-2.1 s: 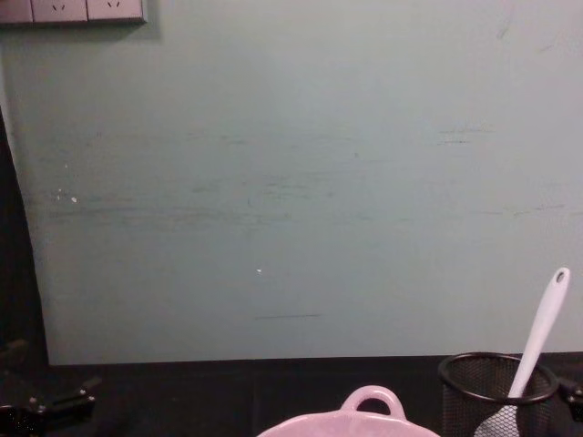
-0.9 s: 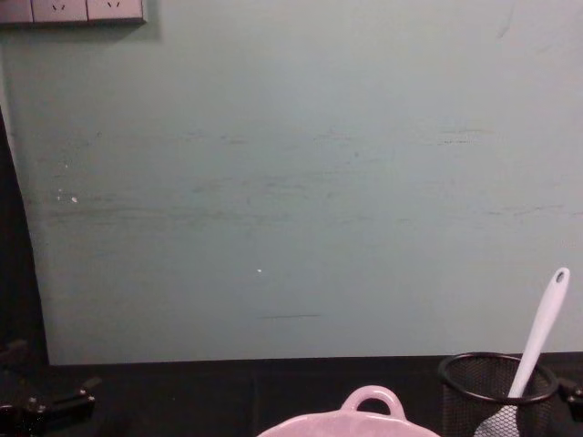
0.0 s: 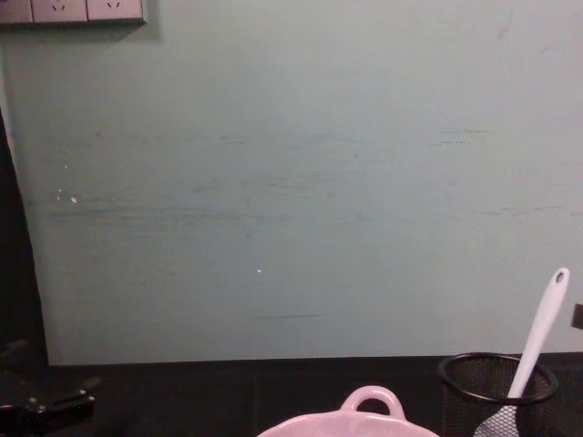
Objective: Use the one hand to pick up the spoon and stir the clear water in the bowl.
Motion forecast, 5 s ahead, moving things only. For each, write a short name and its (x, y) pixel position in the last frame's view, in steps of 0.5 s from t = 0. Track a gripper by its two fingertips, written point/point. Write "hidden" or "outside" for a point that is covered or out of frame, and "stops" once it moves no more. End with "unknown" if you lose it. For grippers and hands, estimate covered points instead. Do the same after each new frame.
white silicone spatula: (523, 376) (523, 376) (523, 376) (524, 370) (518, 336) (498, 250) (495, 222) (482, 225) (405, 264) (328, 370) (336, 378)
robot's right gripper: (579, 317)/outside (522, 277)/(557, 321) (512, 276)/(534, 307) (527, 286)/(536, 293) (519, 239)/(525, 240) (486, 140)/(493, 139) (481, 122)/(488, 121) (484, 123)/(491, 123) (384, 149)/(391, 148) (298, 280)/(306, 276) (320, 271)/(327, 269)

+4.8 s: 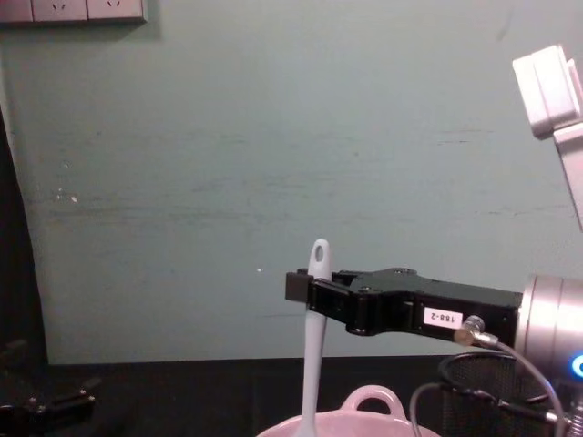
white silicone spatula: (311, 387) (373, 365) (348, 392) (321, 403) (338, 388) (390, 381) (358, 395) (316, 395) (363, 382) (381, 392) (320, 402)
robot's right gripper: (292, 283)/(299, 280) (361, 263)/(368, 262) (359, 275)/(366, 271) (283, 296)/(291, 291) (316, 279)/(324, 277) (394, 274)/(402, 271) (336, 286)/(344, 281) (280, 284)/(289, 280) (356, 276)/(364, 273) (372, 281)/(379, 276) (279, 299)/(288, 294)

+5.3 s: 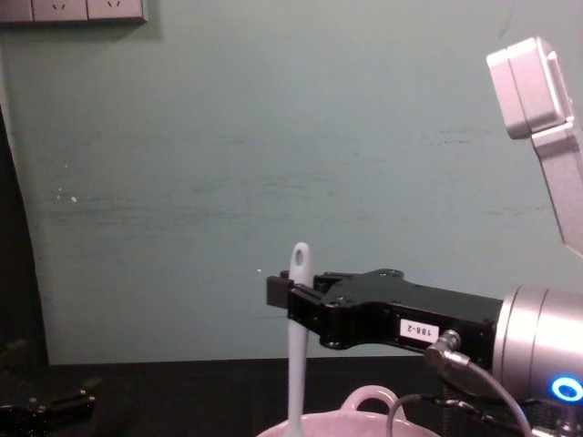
white silicone spatula: (296, 391) (363, 380) (368, 383) (310, 398) (358, 378) (379, 377) (342, 391) (328, 381) (383, 371) (348, 401) (305, 401)
robot's right gripper: (274, 288)/(283, 283) (351, 273)/(359, 270) (344, 281)/(352, 276) (270, 287)/(279, 282) (325, 273)/(333, 271) (378, 267)/(387, 264) (298, 295)/(306, 290) (295, 280)/(304, 277) (368, 268)/(376, 265) (329, 292)/(337, 286) (268, 295)/(277, 291)

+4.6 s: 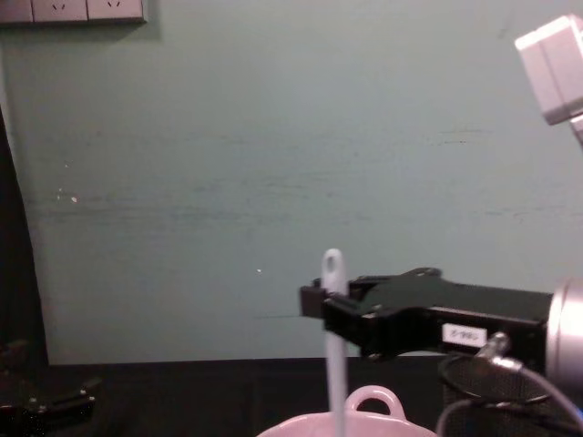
white silicone spatula: (337, 408) (297, 400) (370, 380) (334, 396) (309, 409) (326, 408) (343, 406) (356, 393) (354, 336) (385, 259) (457, 227)
robot's right gripper: (309, 298)/(318, 292) (271, 293)/(280, 289) (348, 277)/(356, 275) (350, 288)/(359, 284) (266, 297)/(275, 292) (302, 282)/(311, 279) (377, 276)/(385, 273) (309, 298)/(318, 293) (278, 261)/(287, 257) (365, 150)/(373, 148) (441, 97)/(448, 96)

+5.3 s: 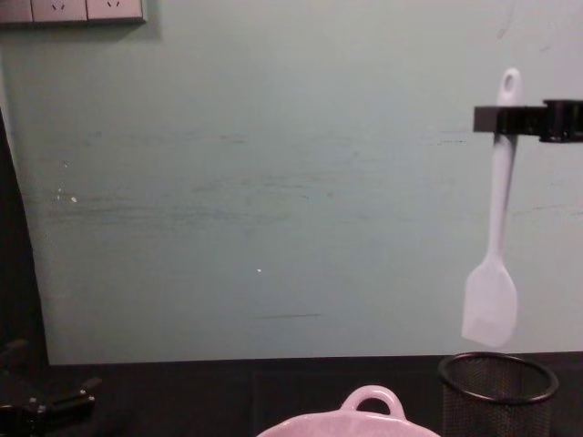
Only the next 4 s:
white silicone spatula: (498, 219) (496, 287) (494, 354) (506, 365) (517, 376) stops
robot's right gripper: (482, 119)/(488, 118) (477, 201)/(483, 201) (481, 265)/(487, 265) (493, 284)/(504, 286) (509, 332)/(542, 337) (522, 322)/(571, 324) outside (558, 378)/outside (558, 395)/outside

